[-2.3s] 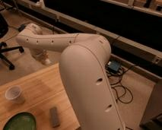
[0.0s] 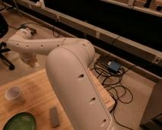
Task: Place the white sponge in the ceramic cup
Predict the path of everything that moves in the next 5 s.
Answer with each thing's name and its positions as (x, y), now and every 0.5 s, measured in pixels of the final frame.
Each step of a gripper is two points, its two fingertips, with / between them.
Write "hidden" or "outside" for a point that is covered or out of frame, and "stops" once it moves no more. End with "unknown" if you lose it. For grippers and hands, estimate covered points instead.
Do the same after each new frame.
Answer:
white sponge: (36, 65) (30, 70) (25, 74) (21, 78) (18, 82) (15, 86) (13, 88) stops
robot's right gripper: (34, 67)/(35, 66) (29, 71)/(30, 71) (23, 76)/(24, 75) (18, 81)/(19, 80) (12, 86)/(12, 85) (6, 91)/(6, 90) (10, 94)/(10, 93) (12, 96)/(12, 95) (13, 97)/(13, 96) (15, 97)/(15, 95) (16, 96)/(16, 95)

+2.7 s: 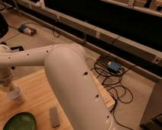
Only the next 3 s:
robot's right gripper: (6, 91)/(7, 90) (9, 95)/(10, 94) (12, 96)/(12, 95) (13, 97)/(14, 96) (15, 96)/(15, 95) (16, 97)/(17, 93) (9, 100)/(11, 87)

